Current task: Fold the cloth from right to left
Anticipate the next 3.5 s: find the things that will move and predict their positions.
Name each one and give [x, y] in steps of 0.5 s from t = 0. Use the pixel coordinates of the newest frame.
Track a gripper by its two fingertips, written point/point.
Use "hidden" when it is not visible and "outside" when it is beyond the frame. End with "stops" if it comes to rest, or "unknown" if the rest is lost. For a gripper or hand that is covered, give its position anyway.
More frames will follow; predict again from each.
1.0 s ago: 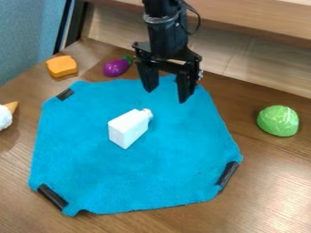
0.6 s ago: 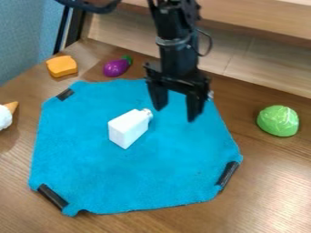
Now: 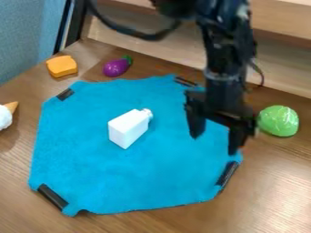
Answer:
blue cloth with black tape: [132, 145] [132, 145] [135, 147] [133, 145] [128, 137] [122, 137] [116, 144] [116, 146]
white bottle: [129, 128] [130, 129] [136, 130] [146, 133] [152, 135] hidden hidden hidden
black robot gripper: [196, 137]/[232, 154] [208, 163]/[242, 179] [220, 172]/[229, 178] [210, 128]/[216, 131] [175, 86]/[179, 87] [119, 88]/[124, 89] [97, 98]/[108, 97] [91, 97]/[117, 94]

